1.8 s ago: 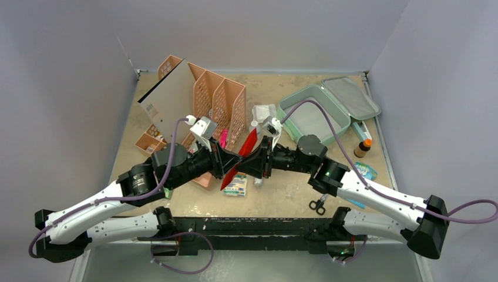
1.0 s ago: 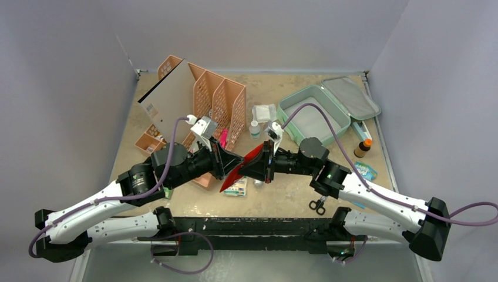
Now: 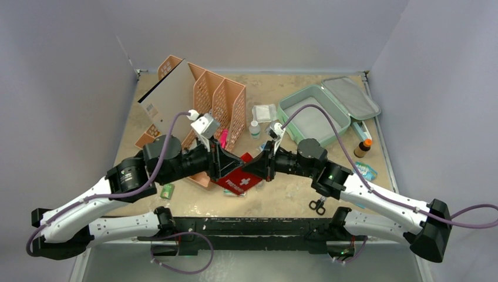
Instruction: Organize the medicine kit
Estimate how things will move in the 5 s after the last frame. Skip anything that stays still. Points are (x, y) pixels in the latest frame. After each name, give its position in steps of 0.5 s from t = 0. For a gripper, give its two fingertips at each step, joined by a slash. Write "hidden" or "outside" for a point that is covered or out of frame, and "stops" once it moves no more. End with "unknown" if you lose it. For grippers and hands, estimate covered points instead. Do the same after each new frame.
red first aid pouch: (240, 175) (237, 166) (237, 164) (236, 164) (233, 162) (233, 163) (236, 158) (248, 140) (246, 122) (243, 123) (255, 128)
robot's left gripper: (241, 159)/(243, 162) (232, 153)/(240, 161) (235, 155)/(238, 159) (238, 158)/(238, 159) (233, 151)/(234, 152) (228, 151)/(229, 152) (232, 148)/(232, 148) (244, 129)/(245, 129) (241, 111)/(242, 111) (241, 114)/(242, 114) (222, 127)/(238, 123)
robot's right gripper: (242, 167)/(242, 167) (238, 158)/(238, 158) (237, 158)/(237, 158) (238, 158)/(238, 158) (245, 158)/(245, 158) (253, 157)/(253, 157) (252, 160)/(257, 156) (255, 142)/(265, 129) (239, 144)/(253, 127) (245, 130)/(245, 129) (261, 125)/(261, 125)

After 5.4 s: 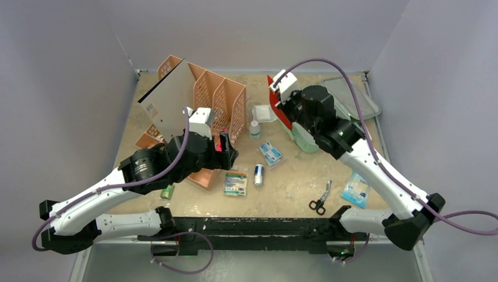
red first aid pouch: (280, 104) (305, 108) (317, 118) (316, 116) (317, 117) (314, 120) (312, 122) (313, 122) stops
robot's left gripper: (214, 148)/(237, 152) (213, 157)/(234, 168) (213, 156)/(234, 167) (203, 153)/(224, 164) (201, 154)/(222, 164) (201, 154)/(223, 165) (206, 157)/(226, 169) (207, 156)/(227, 168) (213, 156)/(233, 166) stops
robot's right gripper: (283, 98)/(283, 98) (305, 91)/(305, 91) (314, 100)/(314, 100) (304, 104)/(309, 102) (299, 105)/(312, 100) (294, 106)/(310, 98) (302, 122)/(315, 110) (302, 127)/(313, 114) (305, 121)/(316, 109) (306, 112)/(312, 107) (303, 114)/(314, 106)

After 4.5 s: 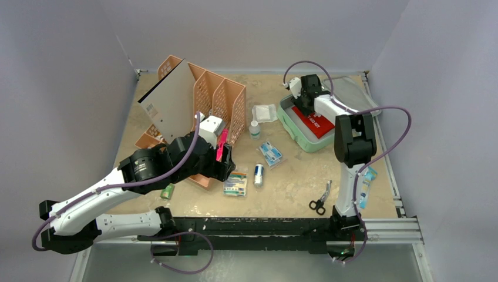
red first aid pouch: (314, 120) (315, 118) (317, 118) (317, 114) (316, 112) stops
robot's left gripper: (215, 157)/(234, 166) (214, 157)/(234, 165) (212, 156)/(231, 165) (212, 156)/(231, 165) (213, 157)/(232, 165) (213, 157)/(232, 165) (211, 158)/(234, 167) (209, 162)/(231, 172) (200, 160)/(222, 170) (200, 162)/(220, 175) (199, 164)/(218, 177)
robot's right gripper: (306, 112)/(311, 107) (303, 115)/(314, 106) (308, 127)/(320, 118) (311, 120)/(314, 118) (308, 118)/(310, 116) (307, 116)/(312, 114) (306, 107)/(318, 103) (291, 122)/(303, 122) (271, 160)/(282, 156) (258, 172)/(269, 167) (255, 174)/(265, 169)

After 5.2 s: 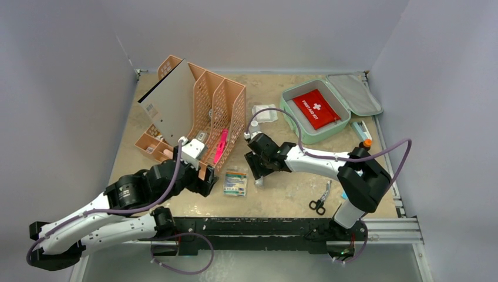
white and blue bandage roll: (258, 175) (259, 175) (259, 175) (259, 175) (259, 175) (259, 175) (259, 175) (259, 175) (259, 165) (292, 126) (318, 112)
robot's left gripper: (198, 164)/(218, 177) (196, 163)/(216, 176) (196, 163)/(216, 176) (195, 163)/(215, 176) (197, 163)/(216, 176) (202, 155)/(221, 166) (199, 160)/(219, 171) (194, 164)/(214, 175) stops
robot's right gripper: (254, 175)/(265, 170) (255, 176)/(265, 171) (254, 172)/(265, 166) (256, 173)/(266, 168) (254, 142)/(266, 137) (249, 154)/(263, 146) (252, 169)/(267, 166) (255, 175)/(267, 173) (256, 169)/(259, 168) (288, 122)/(292, 122) (324, 100)/(327, 102)

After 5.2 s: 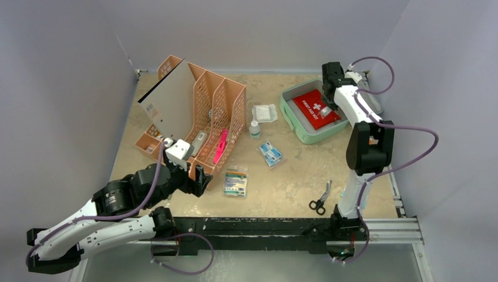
white and blue bandage roll: (328, 110) (331, 119) (332, 124) (332, 124) (332, 124) (332, 124) (332, 124) (332, 124) (332, 124) (332, 124) hidden
small white bottle: (254, 129) (254, 129) (254, 129) (254, 129) (254, 129) (254, 129) (254, 129) (254, 129) (257, 128) (263, 125) (288, 112)
robot's right gripper: (331, 105)/(333, 107) (335, 115)/(338, 118) (335, 110)/(342, 116) (316, 104)/(326, 109) (297, 144)/(307, 147) (268, 130)/(278, 128) (249, 121)/(257, 118) (250, 126)/(257, 123) (254, 123)/(259, 121) (260, 118)/(266, 116) (297, 99)/(303, 99)

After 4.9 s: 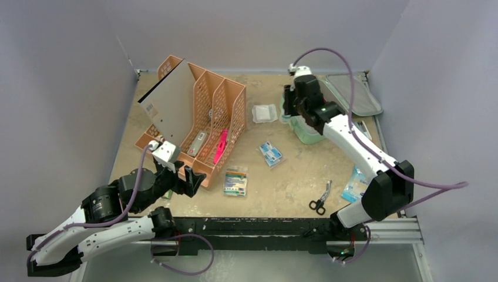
small white bottle: (286, 113) (293, 107) (296, 101) (294, 100) (294, 105) stops
robot's right gripper: (286, 105)/(292, 104) (305, 95)/(311, 95) (297, 91)/(302, 93) (293, 95)/(298, 97) (292, 103)/(302, 106) (295, 106)/(305, 108) (305, 118)/(308, 118) (301, 122)/(308, 123) (297, 118)/(301, 118) (296, 117)/(301, 117) (295, 99)/(300, 100)

